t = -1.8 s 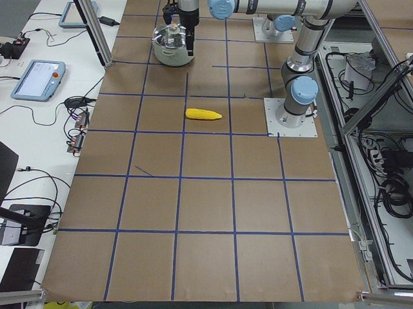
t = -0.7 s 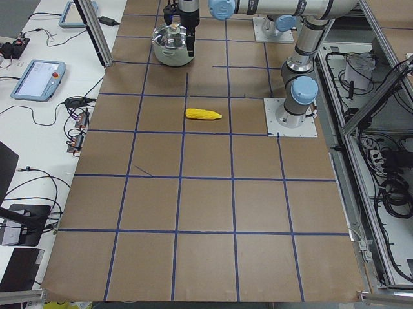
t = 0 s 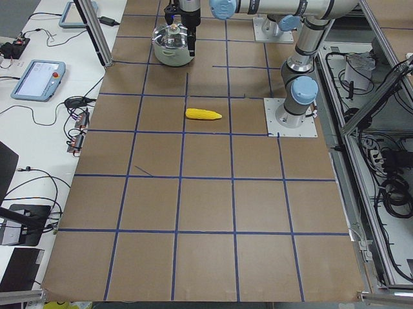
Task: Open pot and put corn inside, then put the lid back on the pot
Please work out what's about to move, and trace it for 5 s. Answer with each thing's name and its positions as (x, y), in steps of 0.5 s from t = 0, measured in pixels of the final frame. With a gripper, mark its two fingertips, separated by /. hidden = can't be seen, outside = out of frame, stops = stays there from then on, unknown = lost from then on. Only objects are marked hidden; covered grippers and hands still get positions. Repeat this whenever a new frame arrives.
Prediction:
glass pot lid: (174, 33) (174, 33) (174, 33) (174, 33) (174, 33) (174, 28) (174, 21) (174, 15) (185, 6) (195, 0) (200, 0)
robot's left gripper: (192, 56)/(193, 44) (193, 58)/(193, 45) (192, 58)/(193, 46) (192, 58)/(193, 46) (192, 58)/(193, 46) (192, 58)/(193, 46) (192, 58)/(193, 46) (190, 57)/(191, 45) (186, 79)/(188, 65) (185, 104)/(188, 90) (193, 118)/(196, 105)
robot's right gripper: (179, 14)/(177, 4) (175, 24)/(173, 15) (175, 28)/(173, 19) (173, 31)/(171, 21) (173, 32)/(171, 23) (173, 32)/(172, 26) (173, 31)/(172, 26) (174, 16)/(173, 11) outside outside outside

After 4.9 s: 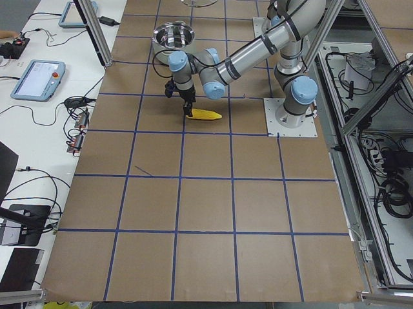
yellow corn cob: (203, 115) (201, 111) (199, 108) (192, 83) (184, 52) (177, 32) (176, 37) (175, 41) (173, 44) stops
glass pot lid: (199, 0) (201, 0) (203, 1) hidden hidden hidden hidden hidden hidden (192, 9) (180, 23)
robot's left gripper: (191, 115)/(194, 102) (196, 120)/(199, 109) (195, 115)/(196, 109) (187, 88)/(188, 85) (177, 55)/(178, 52) (172, 30)/(172, 27) (170, 35)/(170, 32) (171, 38)/(172, 28) (167, 38)/(170, 26) (171, 44)/(174, 32) (184, 53)/(187, 40)
robot's right gripper: outside outside outside outside outside outside outside outside outside (191, 4)/outside (180, 18)/(178, 14)

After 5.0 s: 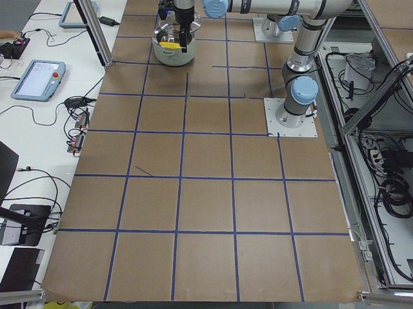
glass pot lid: (180, 23) (178, 26) (175, 29) (174, 32) stops
robot's right gripper: (180, 18)/(178, 14) (176, 26)/(174, 22) (175, 29)/(173, 25) stops

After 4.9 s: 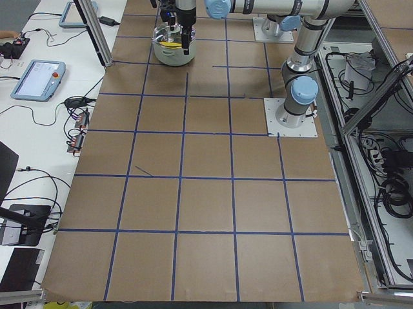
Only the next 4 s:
robot's right gripper: (173, 31)/(171, 27) (173, 32)/(171, 27) (171, 32)/(169, 26) (170, 27)/(166, 18) outside outside outside outside outside

